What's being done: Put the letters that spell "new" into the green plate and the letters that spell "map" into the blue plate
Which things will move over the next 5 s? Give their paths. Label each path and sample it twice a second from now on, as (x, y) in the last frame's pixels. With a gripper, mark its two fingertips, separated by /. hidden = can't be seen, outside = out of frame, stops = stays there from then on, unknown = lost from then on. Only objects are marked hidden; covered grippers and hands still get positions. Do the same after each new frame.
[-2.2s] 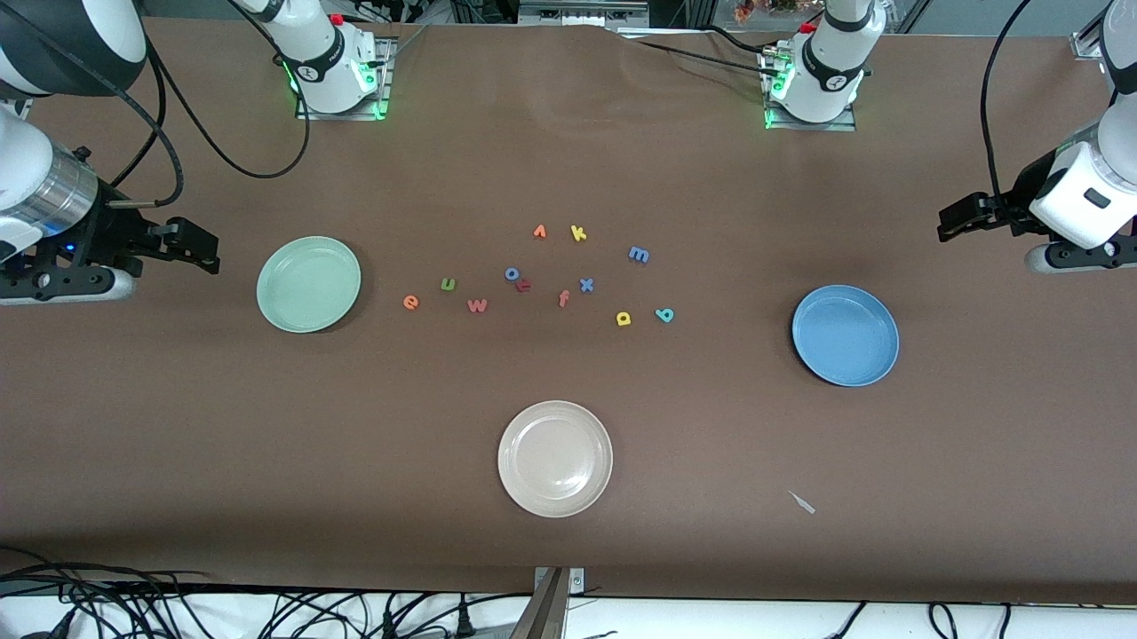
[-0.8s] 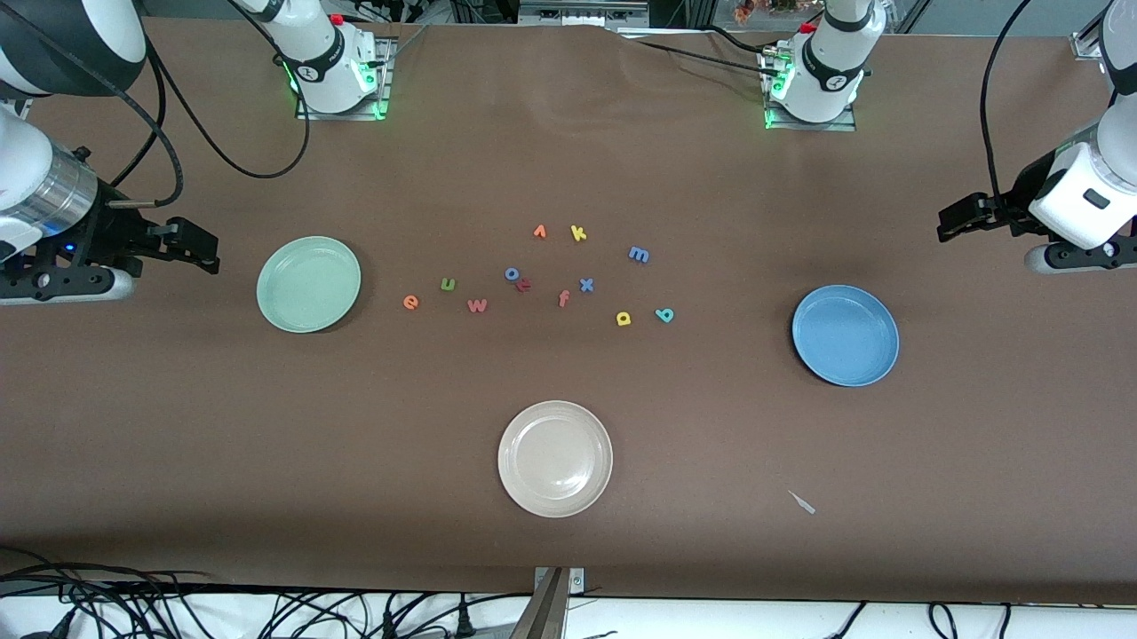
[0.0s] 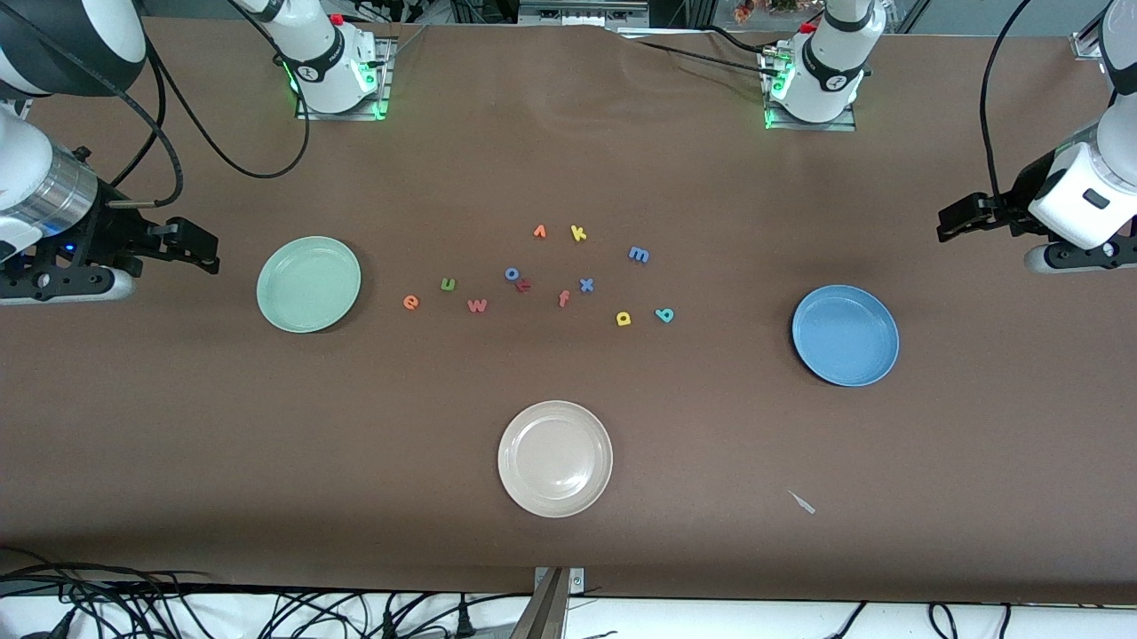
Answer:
robot's left gripper: (942, 234)/(1009, 229) (938, 238)/(1005, 233) (904, 250)/(968, 249) (770, 276)/(828, 279) (663, 299)/(716, 296) (610, 314)/(657, 309) (595, 316)/(638, 311) (599, 317)/(637, 313) (605, 318)/(636, 316) (614, 319)/(630, 318) (623, 322)/(636, 321)
robot's right gripper: (144, 269)/(213, 267) (143, 269)/(213, 267) (143, 269)/(213, 266) (134, 269)/(204, 267) (132, 269)/(201, 268) (151, 262)/(220, 259) (186, 268)/(252, 262) (276, 306)/(334, 297) (344, 317)/(395, 311) (367, 313)/(414, 310) (377, 309)/(421, 306)

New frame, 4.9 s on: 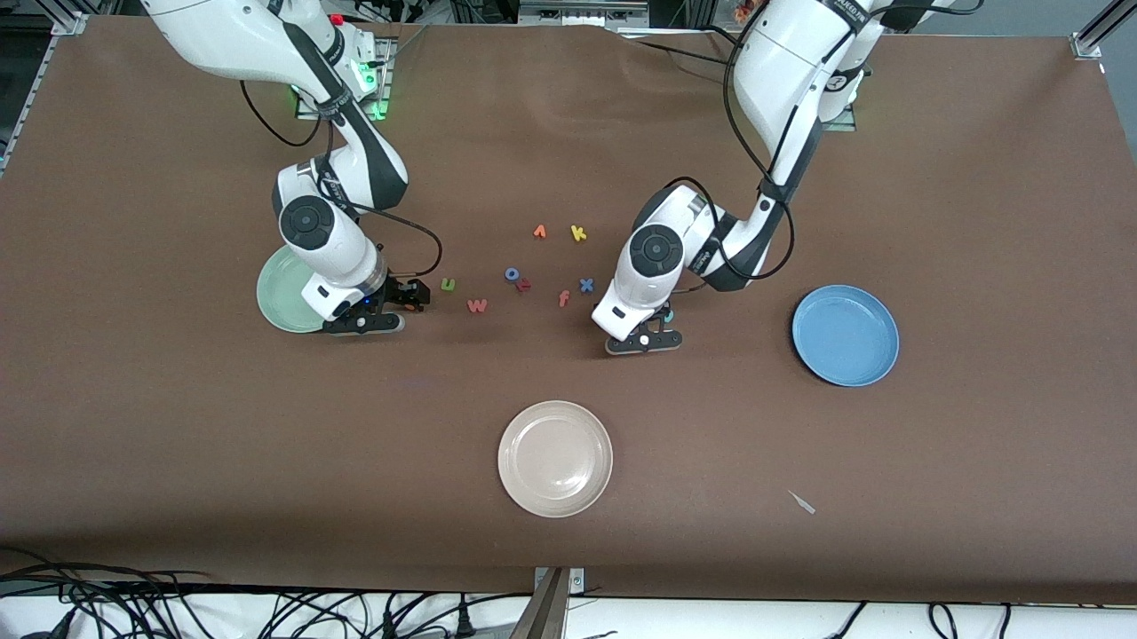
orange letter e: hidden hidden (410, 302) (410, 302) hidden hidden hidden (311, 296) stops
robot's left gripper: (619, 322)/(632, 320) (689, 313)/(703, 315) (782, 318)/(796, 322) (814, 310)/(827, 314) (818, 308)/(850, 317) (734, 307)/(780, 303) (660, 319)/(699, 300) (643, 325)/(677, 303) (651, 323)/(663, 314) (662, 322)/(674, 315) (733, 322)/(747, 320)
robot's right gripper: (375, 309)/(418, 306) (392, 307)/(431, 304) (399, 305)/(425, 303) (405, 303)/(418, 302) (371, 301)/(386, 299) (285, 294)/(300, 291) (294, 292)/(325, 285) (366, 278)/(403, 277) (410, 274)/(443, 278) (429, 271)/(462, 273) (431, 276)/(462, 276)

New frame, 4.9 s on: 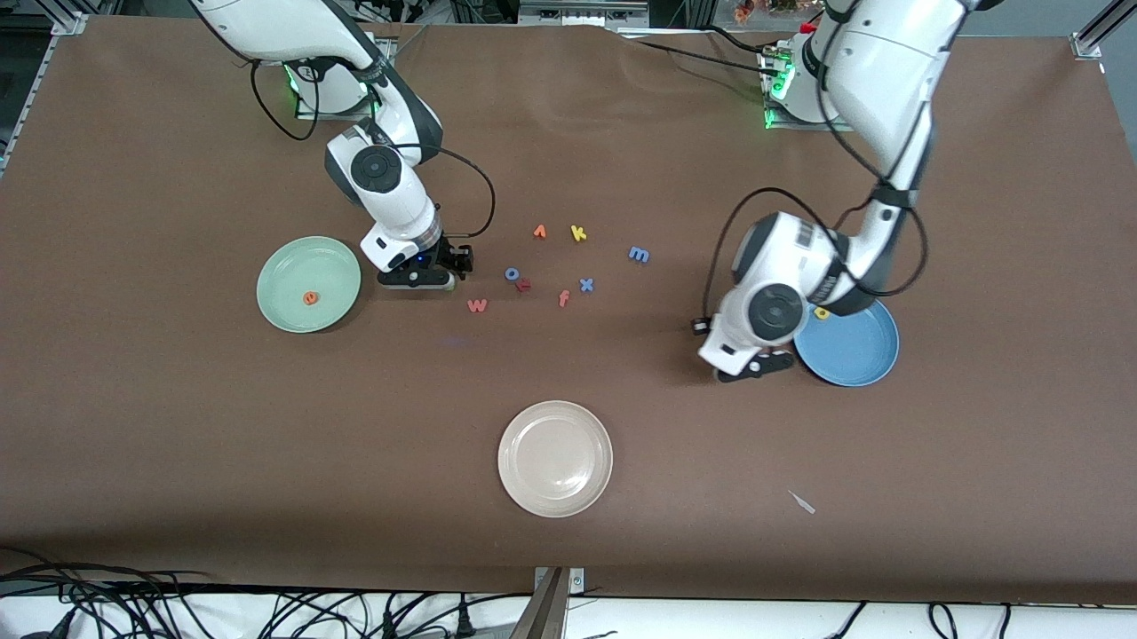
robot's left gripper: (717, 321)/(731, 318) (823, 327)/(837, 331) (819, 324)/(851, 335) (723, 321)/(769, 316) (662, 295)/(699, 271) (638, 284)/(663, 249) (629, 278)/(649, 243) (629, 272)/(638, 253) (631, 268)/(637, 257) (675, 277)/(685, 269) (762, 296)/(776, 294)
robot's right gripper: (430, 276)/(462, 275) (433, 280)/(458, 280) (440, 285)/(452, 285) (382, 296)/(395, 296) (319, 271)/(332, 270) (315, 263)/(339, 262) (371, 279)/(398, 280) (449, 287)/(483, 289) (457, 295)/(491, 296) (461, 299)/(495, 299) (464, 302)/(495, 302)

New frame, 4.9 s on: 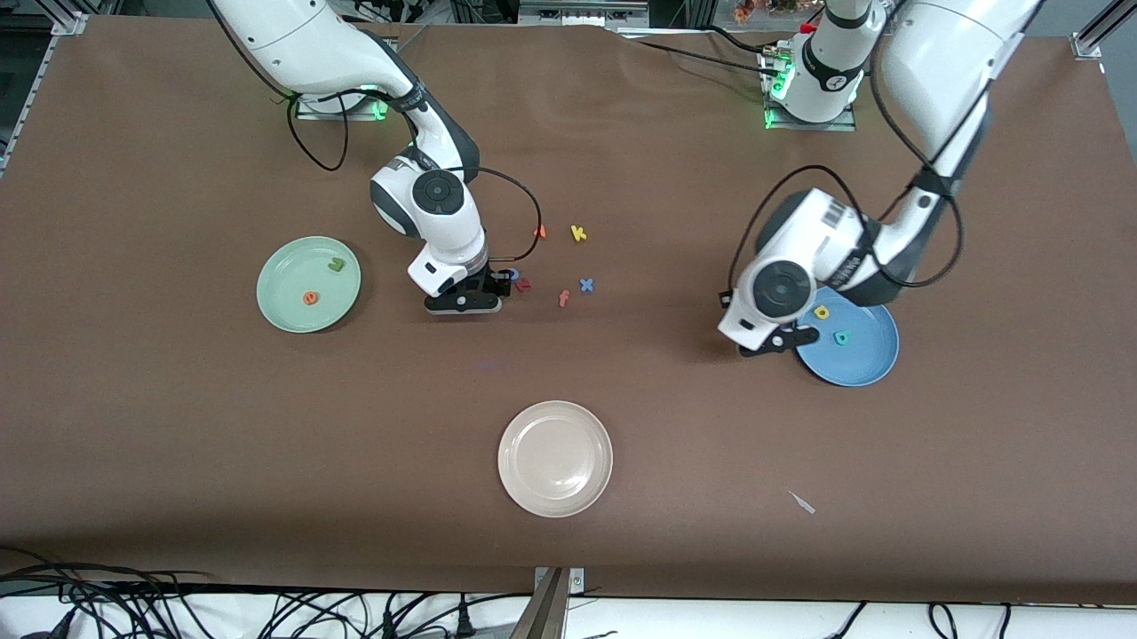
robot's left gripper: (750, 293)/(765, 290) (826, 312)/(840, 314) (835, 326)/(873, 336) (868, 322)/(923, 332) (887, 314)/(945, 319) (939, 263)/(1005, 263) (943, 210)/(1014, 212) stops
robot's right gripper: (464, 302)/(496, 301) (468, 307)/(486, 306) (439, 314)/(458, 313) (325, 309)/(346, 305) (264, 257)/(286, 254) (249, 253)/(292, 248) (229, 257)/(286, 253) (151, 217)/(221, 216) (126, 208)/(193, 208) (114, 208)/(183, 207) (127, 228)/(197, 225)

